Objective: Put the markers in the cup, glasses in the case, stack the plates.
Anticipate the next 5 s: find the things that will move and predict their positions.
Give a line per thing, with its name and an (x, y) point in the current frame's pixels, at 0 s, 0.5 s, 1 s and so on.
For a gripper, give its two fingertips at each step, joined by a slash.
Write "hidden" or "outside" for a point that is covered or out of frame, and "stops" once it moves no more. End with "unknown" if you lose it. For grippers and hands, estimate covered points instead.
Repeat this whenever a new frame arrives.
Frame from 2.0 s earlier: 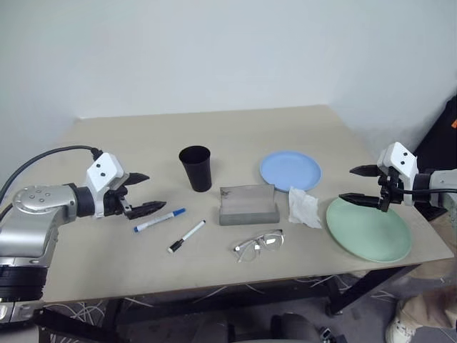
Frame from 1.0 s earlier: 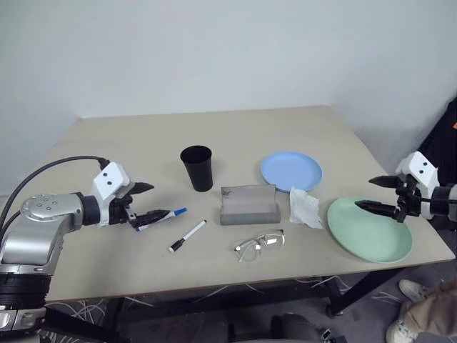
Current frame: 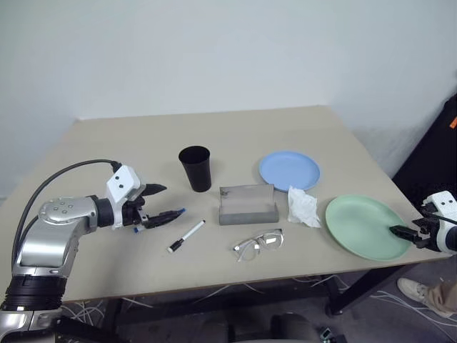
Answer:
green plate: (368, 228) (366, 226) (355, 180) (304, 149) (292, 165) (286, 168) (289, 171) stops
crumpled white tissue: (303, 209) (303, 209) (300, 208) (300, 208) (299, 208) (294, 210) stops
right gripper: (412, 222)/(389, 228) (398, 222)/(392, 218) (383, 184)/(380, 182) (332, 151)/(330, 148) (314, 160)/(312, 157) (305, 165)/(303, 161) (308, 165)/(301, 165) (301, 148)/(282, 173) (298, 179)/(282, 209) (288, 188)/(276, 214) (286, 194)/(284, 209)

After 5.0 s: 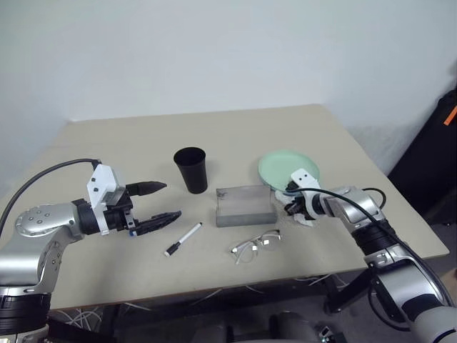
crumpled white tissue: (294, 208) (302, 197) (295, 183) (287, 172) stops
left gripper: (168, 184)/(182, 212) (166, 185)/(181, 212) (168, 186)/(183, 213) (169, 187)/(184, 214) (196, 181)/(211, 210) (225, 195)/(236, 221) (246, 210)/(255, 235) (256, 224)/(264, 248) (255, 234)/(260, 243) (255, 236)/(258, 239) (252, 225)/(254, 228)
right gripper: (286, 194)/(284, 209) (292, 191)/(289, 197) (288, 166)/(284, 177) (285, 146)/(277, 162) (300, 143)/(288, 163) (314, 146)/(304, 171) (317, 151)/(309, 177) (315, 155)/(306, 181) stops

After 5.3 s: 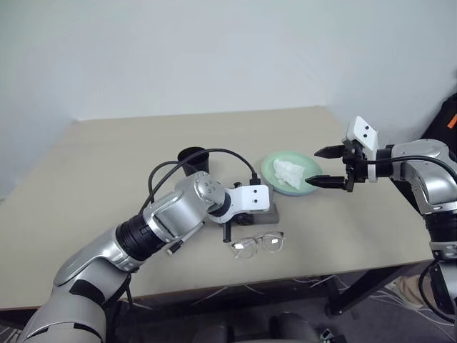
clear-framed glasses: (258, 244) (258, 244) (258, 244) (258, 244) (259, 245) (255, 214) (252, 203) (251, 206) (251, 212) (251, 215) (251, 210)
left gripper: (250, 218)/(252, 221) (251, 223)/(254, 229) (254, 228)/(258, 238) (257, 235)/(261, 245) (258, 236)/(261, 239) (252, 204)/(254, 208) (250, 194)/(252, 198) (249, 200)/(251, 204) (249, 205)/(251, 211) (247, 199)/(252, 214) (246, 176)/(253, 188)

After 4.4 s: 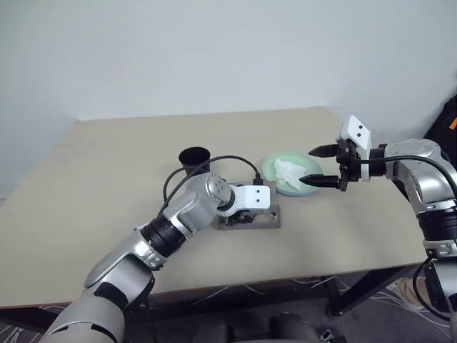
gray glasses case: (248, 207) (248, 206) (248, 206) (248, 206) (248, 206) (248, 207) (248, 209) (248, 213) stops
left gripper: (247, 204)/(252, 219) (247, 181)/(253, 193) (246, 171)/(253, 183) (245, 171)/(253, 182) (245, 171)/(252, 182) (241, 172)/(248, 182) (235, 180)/(242, 189) (234, 185)/(240, 195) (227, 187)/(233, 197) (204, 193)/(210, 207) (200, 198)/(209, 221)
right gripper: (308, 154)/(298, 179) (307, 152)/(298, 178) (307, 152)/(297, 177) (306, 152)/(297, 177) (305, 152)/(296, 177) (304, 152)/(295, 178) (304, 152)/(294, 178) (303, 152)/(294, 178) (302, 152)/(292, 178) (300, 153)/(290, 179) (298, 154)/(290, 180)

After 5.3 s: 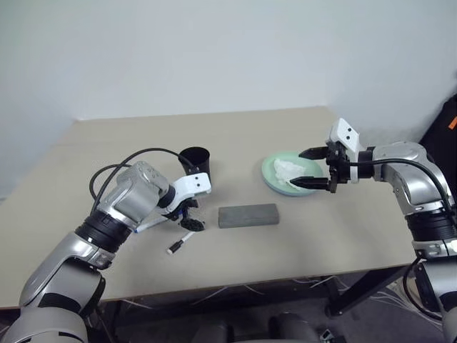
black-capped marker: (186, 237) (186, 237) (186, 237) (193, 228) (210, 205) (226, 182) (214, 99) (206, 118) (203, 132) (199, 145) (200, 155)
left gripper: (197, 203)/(204, 228) (189, 215)/(198, 239) (196, 220)/(204, 237) (207, 215)/(212, 223) (224, 191)/(227, 197) (241, 166)/(242, 170) (214, 77)/(217, 80) (204, 99)/(206, 101) (200, 114)/(203, 116) (196, 125)/(201, 127) (192, 138)/(199, 145)
right gripper: (298, 155)/(289, 181) (298, 156)/(288, 182) (296, 157)/(286, 182) (295, 157)/(286, 183) (294, 158)/(286, 183) (294, 158)/(286, 184) (294, 144)/(285, 169) (309, 98)/(297, 122) (311, 105)/(298, 127) (313, 110)/(299, 132) (314, 115)/(300, 137)

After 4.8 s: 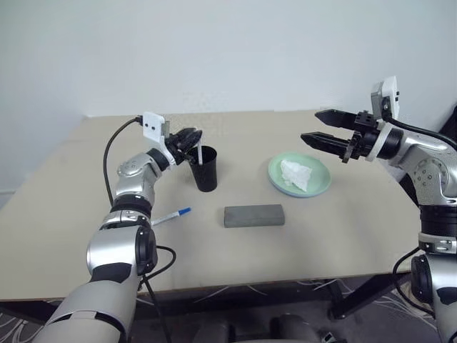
black-capped marker: (199, 152) (201, 160) (203, 169) stops
blue-capped marker: (164, 219) (164, 219) (164, 219) (164, 219) (164, 219) (164, 219) (198, 154) (207, 125) (203, 135) (202, 154) (202, 166)
left gripper: (195, 129)/(203, 131) (188, 151)/(193, 164) (181, 173)/(183, 197) (181, 190)/(183, 215) (181, 202)/(183, 218) (177, 214)/(179, 218) (206, 141)/(208, 145) (211, 110)/(214, 113) (204, 121)/(208, 123) (199, 130)/(210, 135) (193, 132)/(214, 141)

